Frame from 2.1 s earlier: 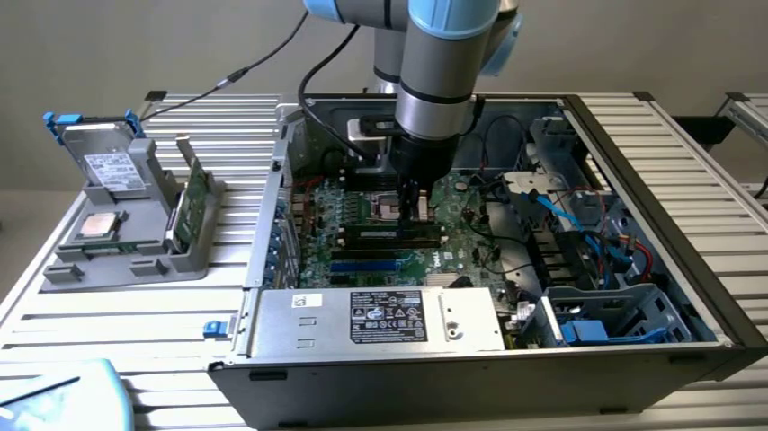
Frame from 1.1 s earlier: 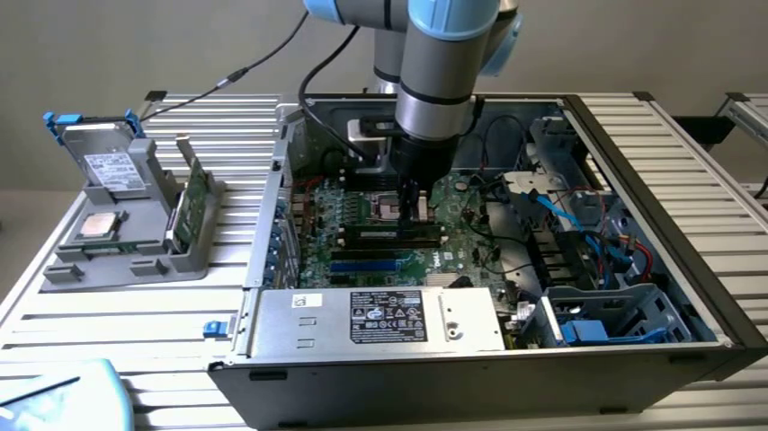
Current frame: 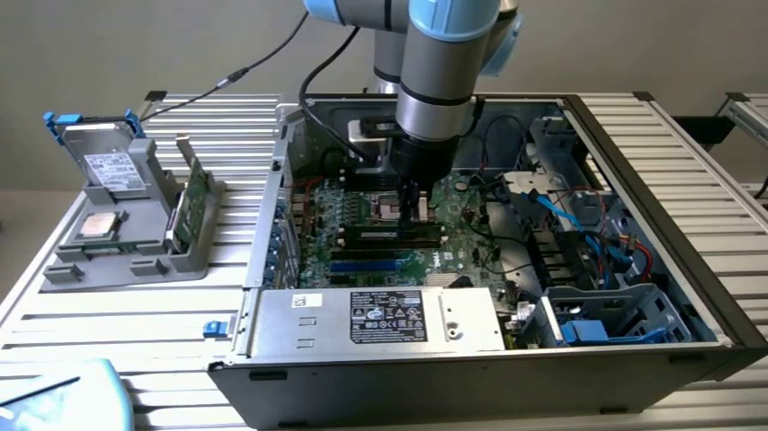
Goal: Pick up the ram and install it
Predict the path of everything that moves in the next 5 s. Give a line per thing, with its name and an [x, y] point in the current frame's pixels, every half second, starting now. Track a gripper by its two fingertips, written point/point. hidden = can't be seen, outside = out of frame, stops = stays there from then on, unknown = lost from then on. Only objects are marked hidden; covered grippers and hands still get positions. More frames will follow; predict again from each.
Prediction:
gripper: [405, 233]/[405, 236] [405, 233]/[405, 236] [405, 234]/[405, 236] [405, 235]/[405, 237] [405, 235]/[405, 238] [405, 236]/[405, 238] [404, 235]/[405, 238] [403, 229]/[406, 244] [401, 224]/[405, 239] [397, 219]/[400, 234] [397, 219]/[400, 234]

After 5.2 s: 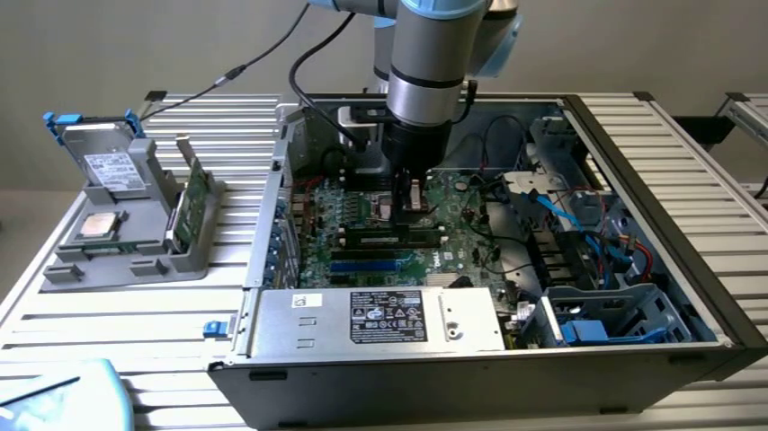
gripper: [397, 222]/[399, 231] [398, 226]/[398, 227] [398, 226]/[398, 227] [398, 226]/[398, 227] [398, 226]/[398, 227] [406, 228]/[406, 228] [418, 228]/[418, 228] stops

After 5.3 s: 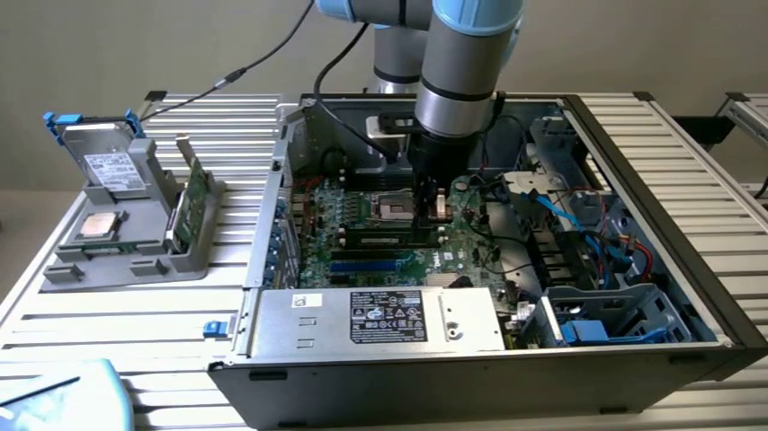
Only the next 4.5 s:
gripper: [419, 233]/[419, 233] [419, 229]/[419, 230] [414, 225]/[414, 225] [404, 223]/[404, 223] [391, 223]/[392, 224] [389, 224]/[389, 224] [389, 227]/[389, 227] [389, 230]/[389, 230] stops

